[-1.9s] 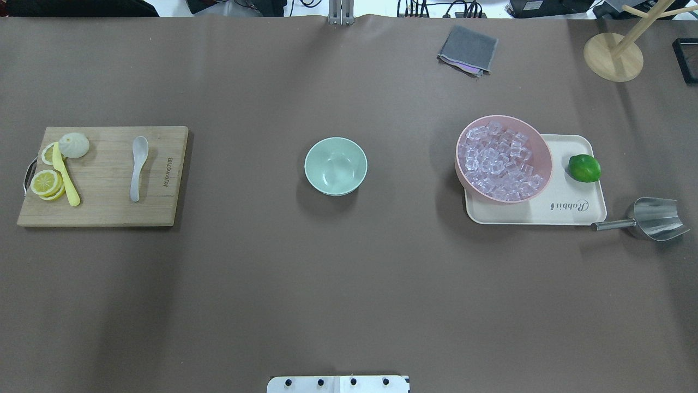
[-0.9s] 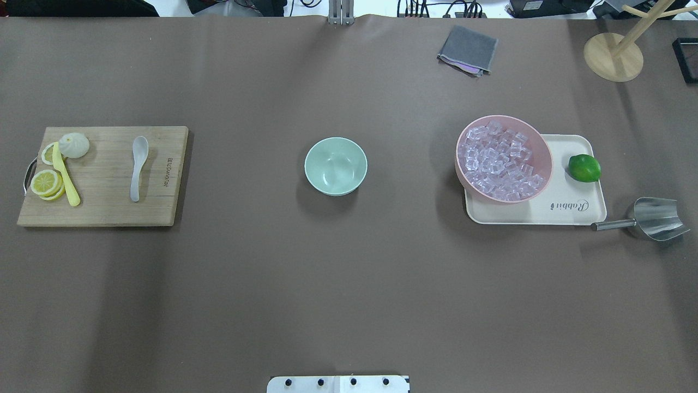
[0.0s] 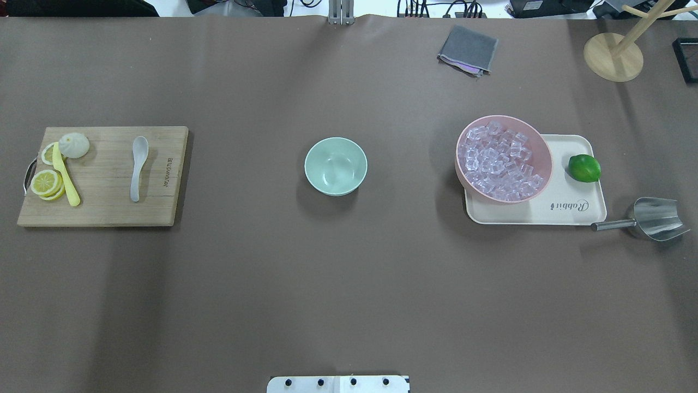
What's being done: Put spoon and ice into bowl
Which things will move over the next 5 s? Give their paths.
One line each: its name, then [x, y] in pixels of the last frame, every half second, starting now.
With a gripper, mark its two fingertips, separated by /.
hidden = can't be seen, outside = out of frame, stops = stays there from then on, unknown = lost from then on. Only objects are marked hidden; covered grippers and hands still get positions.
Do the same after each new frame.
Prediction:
white ceramic spoon: [138, 167] [138, 167] [138, 167] [138, 167] [138, 167] [138, 167] [138, 167] [138, 167] [138, 167] [137, 167] [161, 153]
robot's left gripper: outside outside outside outside/[29, 140] [50, 132]/[84, 142] [71, 137]/[104, 147] [94, 156]/[124, 165] [117, 168]/[143, 176] [130, 174]/[148, 179] [132, 176]/[147, 180] [145, 173]/[150, 174]
robot's right gripper: outside outside outside [656, 135]/[681, 115] [553, 147]/[578, 127] [525, 167]/[549, 146] [522, 172]/[546, 151] [521, 175]/[544, 154] stops

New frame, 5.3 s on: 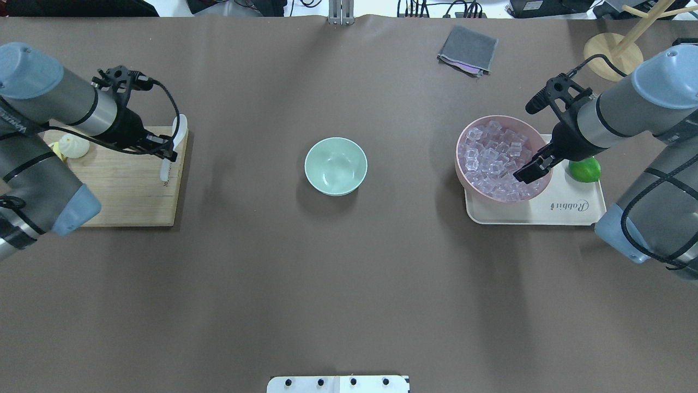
white ceramic spoon: [174, 145] [285, 146] [334, 149] [337, 159] [337, 170] [337, 180] stops
robot's left gripper: [173, 159]/[179, 160] [290, 161]/[297, 161] [334, 164]/[341, 164] [321, 160]/[350, 162] [308, 160]/[345, 162] [304, 160]/[341, 162] [300, 160]/[337, 162] [301, 162]/[337, 164] stops
robot's right gripper: [518, 177]/[541, 156] [518, 177]/[541, 156] [518, 178]/[541, 157] [515, 177]/[538, 157] [518, 179]/[538, 162] [521, 182]/[540, 165] [520, 184]/[539, 168] [520, 187]/[539, 171] [521, 188]/[540, 173] [522, 188]/[535, 177] [522, 186]/[535, 176]

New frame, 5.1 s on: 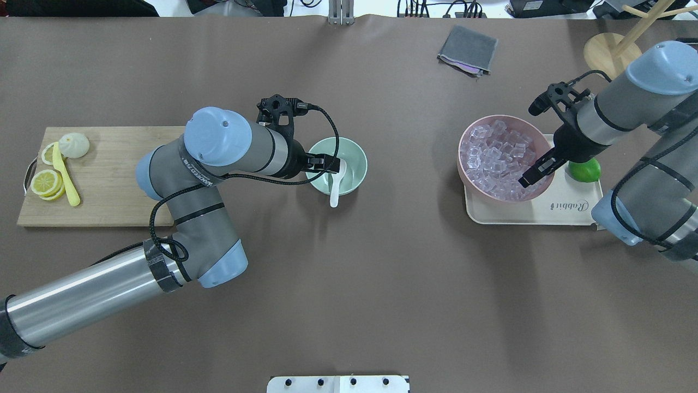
clear ice cube: [528, 186] [495, 159] [414, 151] [353, 156] [344, 163] [345, 170] stops
robot's left gripper: [300, 166]/[336, 169] [281, 166]/[316, 171] [187, 152]/[219, 163] [87, 134]/[115, 150] [57, 134]/[85, 150] [14, 136]/[42, 153] outside outside outside outside outside
robot's right gripper: [522, 184]/[536, 174] [489, 155]/[504, 148] [405, 144]/[423, 140] [340, 151]/[360, 148] [326, 153]/[358, 149] [396, 148]/[433, 141] [543, 137]/[573, 125] [675, 163]/outside outside outside outside

